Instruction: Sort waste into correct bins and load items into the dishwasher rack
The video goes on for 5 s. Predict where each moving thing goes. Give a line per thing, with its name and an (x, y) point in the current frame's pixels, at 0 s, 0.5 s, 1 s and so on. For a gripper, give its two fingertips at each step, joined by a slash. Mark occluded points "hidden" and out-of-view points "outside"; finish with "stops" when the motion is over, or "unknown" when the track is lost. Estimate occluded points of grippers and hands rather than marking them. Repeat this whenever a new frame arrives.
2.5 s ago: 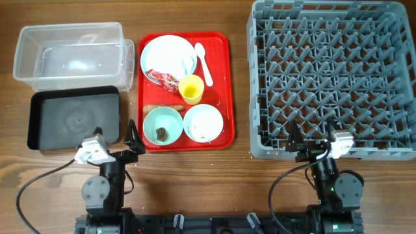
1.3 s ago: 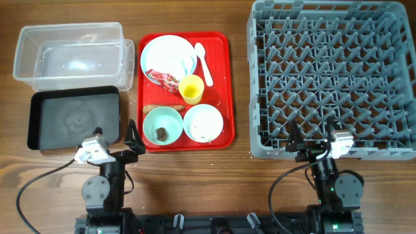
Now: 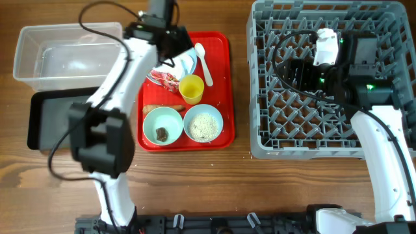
crumpled white napkin: (169, 60) hidden hidden hidden (104, 62) stops
red wrapper: (163, 80) hidden (149, 66) (151, 67) (153, 69) (156, 70) (160, 70) (160, 68) (158, 65) (138, 46) (108, 38)
robot's left gripper: (164, 54)/(186, 42) (171, 73)/(184, 59) (149, 35)/(149, 35) (77, 54)/(95, 29) (150, 65)/(173, 50) (152, 64)/(171, 51) (162, 63)/(162, 63) (150, 48)/(165, 37) (153, 63)/(176, 48) (168, 52)/(168, 52) (92, 25)/(92, 25)

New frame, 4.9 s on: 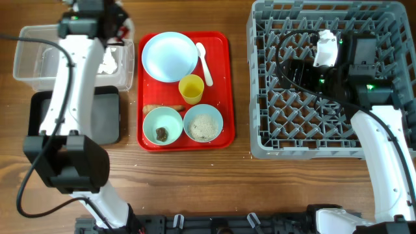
red wrapper: (123, 31) (89, 69) (81, 77) stops
yellow cup: (191, 89) (191, 89) (191, 89) (204, 71) (216, 55) (242, 38) (275, 67) (282, 113) (278, 124) stops
robot's left gripper: (116, 18)/(116, 18) (87, 52)/(108, 31) (171, 77)/(187, 78) (192, 80)/(192, 80) (204, 55)/(204, 55) (211, 59)/(212, 56) (191, 64)/(199, 59) (169, 68)/(179, 64) (167, 69)/(179, 65) (165, 73)/(177, 68) (179, 112)/(188, 110)
robot's right gripper: (276, 69)/(306, 71) (276, 69)/(306, 71) (276, 70)/(306, 71) (268, 63)/(294, 62) (224, 64)/(227, 48) (215, 58)/(218, 49) (273, 63)/(285, 67) (270, 130)/(292, 133) (262, 123)/(295, 128) (229, 85)/(257, 85) (226, 83)/(253, 82)

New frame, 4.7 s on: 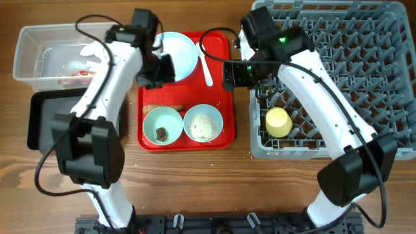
light blue bowl: (203, 123) (203, 123) (204, 121) (205, 119) (191, 114) (121, 99) (91, 105) (82, 104) (77, 90) (143, 83) hidden
white rice: (203, 126) (203, 126) (204, 124) (205, 123) (191, 119) (119, 104) (88, 116) (82, 129) stops
robot's left gripper: (163, 85)/(174, 81) (195, 117)/(204, 117) (218, 125)/(228, 127) (221, 128)/(221, 128) (225, 116)/(226, 116) (137, 87)/(137, 87) (99, 100)/(99, 100) (72, 95)/(72, 95) (63, 86)/(63, 86) (105, 76)/(105, 76) (213, 100)/(213, 100)
robot's right gripper: (224, 85)/(251, 85) (236, 78)/(264, 78) (284, 49)/(312, 56) stops

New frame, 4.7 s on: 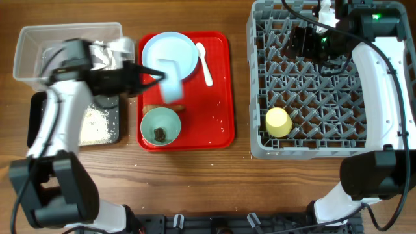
light blue bowl: (170, 81) hidden (205, 117) stops
mint green bowl: (161, 126) (161, 126) (158, 127) (158, 128) (159, 126) (160, 123) (146, 116) (110, 105) (98, 103) (122, 113) (145, 124)
carrot: (163, 109) (163, 109) (163, 109) hidden hidden hidden hidden hidden (168, 88) stops
robot's left gripper: (164, 75)/(164, 75) (213, 107)/(213, 107) (210, 123)/(222, 128) (166, 111)/(179, 109) (167, 118)/(175, 116) (172, 119)/(172, 119) (159, 90)/(159, 90) (90, 89)/(90, 89) (74, 86)/(74, 86) (84, 81)/(84, 81) (168, 114)/(168, 114)

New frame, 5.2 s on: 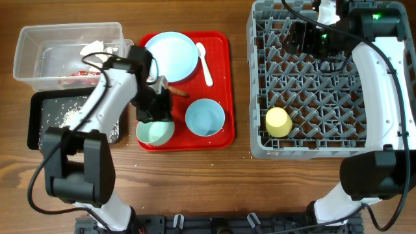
mint green bowl: (155, 128) (158, 128) (162, 128) stops
carrot: (169, 89) hidden hidden hidden hidden hidden hidden hidden (81, 126) stops
light blue plate: (170, 57) (170, 57) (170, 57) (170, 57) (177, 53) stops
robot's left gripper: (172, 120)/(172, 120) (173, 113)/(183, 111) (168, 81)/(185, 71) (172, 96)/(184, 85) (176, 95)/(178, 93) (117, 92)/(120, 88) (73, 123)/(75, 119) (81, 132)/(88, 119) (118, 80)/(138, 70) (111, 70)/(145, 57) (69, 70)/(98, 47)
robot's right gripper: (283, 45)/(313, 51) (283, 45)/(313, 51) (283, 44)/(313, 50) (283, 44)/(313, 50) (283, 43)/(313, 50) (283, 42)/(313, 48) (283, 42)/(313, 48) (282, 42)/(313, 48) (220, 39)/(249, 35) (190, 50)/(213, 48) (189, 65)/(206, 67)

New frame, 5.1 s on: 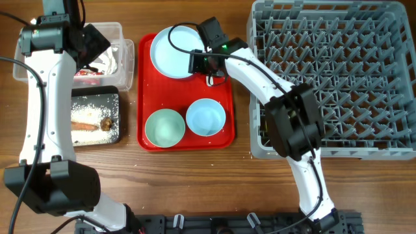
light blue bowl: (205, 117) (205, 117) (205, 117) (205, 117) (205, 117) (205, 117) (205, 117) (205, 117) (215, 98) (244, 40) hidden
light blue plate: (178, 52) (176, 53) (173, 61) (237, 10) (306, 27) (332, 40) (328, 49) stops
robot's right gripper: (190, 66)/(206, 69) (195, 68)/(199, 70) (195, 73)/(195, 73) (281, 4)/(281, 4) (350, 9)/(350, 9) (367, 16)/(368, 16) (321, 33)/(356, 19) (212, 57)/(238, 54) (219, 116)/(230, 112) (235, 73)/(236, 73) outside

